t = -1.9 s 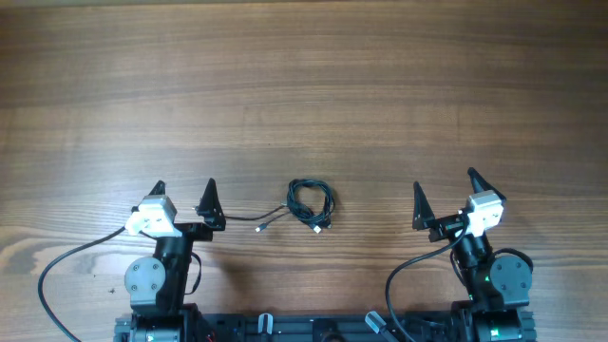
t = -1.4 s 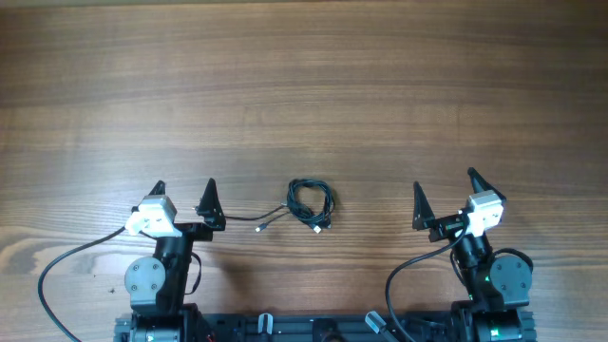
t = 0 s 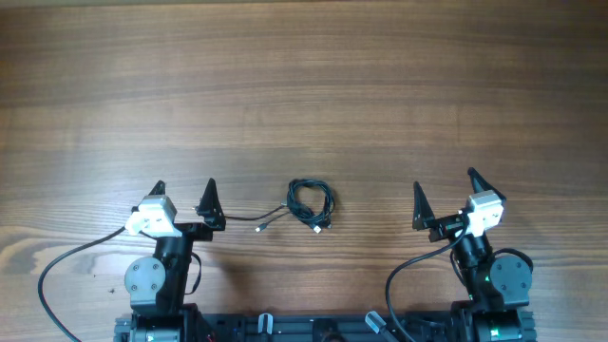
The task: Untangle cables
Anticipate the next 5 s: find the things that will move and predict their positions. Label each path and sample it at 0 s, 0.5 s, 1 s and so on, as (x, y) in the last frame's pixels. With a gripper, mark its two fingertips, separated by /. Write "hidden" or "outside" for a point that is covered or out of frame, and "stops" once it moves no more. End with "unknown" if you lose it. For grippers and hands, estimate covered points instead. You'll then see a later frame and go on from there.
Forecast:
robot's left gripper: (164, 182)/(211, 180) (164, 182)/(211, 180) (164, 182)/(211, 180) (164, 182)/(211, 180) (164, 182)/(211, 180) (164, 182)/(211, 180) (162, 183)/(209, 180) (175, 173)/(222, 180) (190, 171)/(230, 179) (206, 158)/(242, 154) (221, 191)/(253, 181)

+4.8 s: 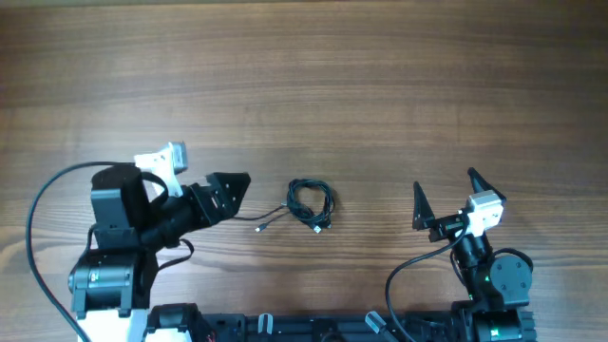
black tangled cable bundle: (304, 205) (304, 205) (304, 205) (304, 205) (304, 205) (304, 205) (304, 205) (302, 204) (297, 205) (290, 203) (288, 199)
robot's left gripper: (214, 188)/(248, 178) (227, 193)/(254, 180) (227, 197)/(251, 181) (258, 188)/(280, 181) (273, 175)/(297, 170) (278, 183)/(298, 178) (284, 186)/(299, 187) (294, 184)/(295, 185) (286, 186)/(286, 186) (265, 191)/(265, 191) (260, 186)/(260, 186)

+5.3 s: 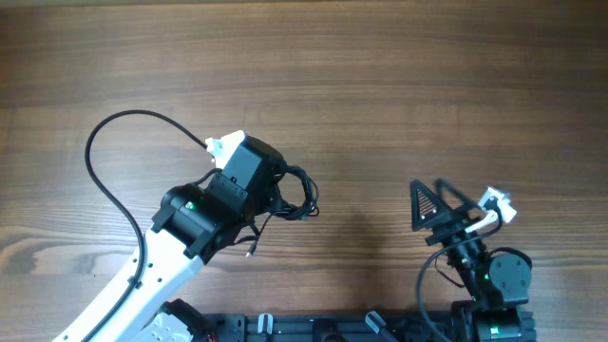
black tangled cable bundle: (288, 198) (289, 196) (291, 197) (293, 198) (297, 200) (304, 192) (307, 187) (307, 185) (305, 187) (302, 199) (301, 210)
robot's left gripper: (260, 186)/(260, 186) (261, 187)/(261, 187) (262, 188)/(262, 188) (260, 195)/(260, 194) (266, 199)/(267, 199) (277, 182)/(277, 182) (280, 177)/(280, 177) (285, 185)/(285, 184) (285, 182)/(285, 181) (243, 167)/(284, 159) (269, 194)/(292, 199)
robot's right gripper: (413, 182)/(432, 182) (402, 187)/(399, 202) (390, 188)/(399, 203) (370, 207)/(377, 212) (367, 203)/(373, 201) (364, 181)/(372, 183) (328, 192)/(337, 192) (329, 180)/(334, 182) (330, 183)/(330, 183) (322, 201)/(323, 200) (327, 203)/(327, 202)

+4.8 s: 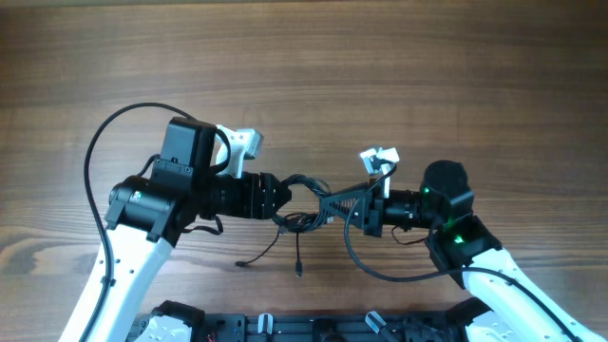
black tangled cable bundle: (299, 207) (301, 212) (292, 200) (292, 189) (296, 189) (282, 183) (267, 177) (256, 173) (260, 173) (270, 178) (269, 177)
robot's left gripper: (262, 192)/(290, 196) (289, 204)/(299, 208) (280, 193)/(281, 193) (285, 182)/(286, 182) (292, 184)/(293, 184) (309, 188)/(310, 188) (291, 181)/(293, 181) (250, 161)/(252, 160) (256, 163)/(256, 162) (267, 168)/(268, 167) (268, 169)/(268, 168)
robot's right gripper: (323, 202)/(323, 201) (326, 208)/(326, 207) (324, 214)/(329, 200) (306, 218)/(312, 215) (305, 213)/(307, 214) (310, 197)/(311, 198) (305, 188)/(321, 206) (311, 187)/(327, 206) (320, 204)/(337, 217) (343, 205)/(363, 228) (318, 198)/(337, 218)

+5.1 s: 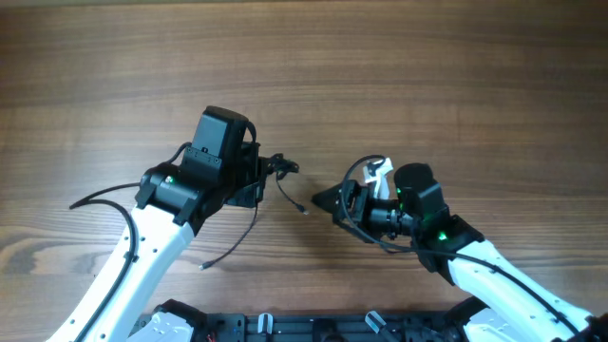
black tangled cable bundle: (269, 177) (278, 165) (301, 159) (313, 166) (324, 172) (329, 182) (324, 191) (310, 186) (311, 184) (315, 187) (319, 191)
robot's left gripper: (265, 168)/(265, 166) (277, 148)/(278, 147) (297, 152)/(298, 152) (310, 160)/(311, 160) (323, 171)/(324, 171) (327, 172)/(328, 172) (321, 193)/(322, 193) (299, 177)/(300, 177) (306, 181)/(307, 182) (314, 187)/(315, 187) (319, 189)/(320, 189)
robot's right gripper: (313, 200)/(333, 219) (309, 210)/(329, 225) (324, 197)/(334, 210) (349, 189)/(353, 192) (356, 201)/(371, 219) (355, 202)/(369, 216) (352, 196)/(367, 180) (348, 202)/(364, 193) (346, 206)/(361, 194) (346, 209)/(357, 197) (347, 210)/(355, 198)

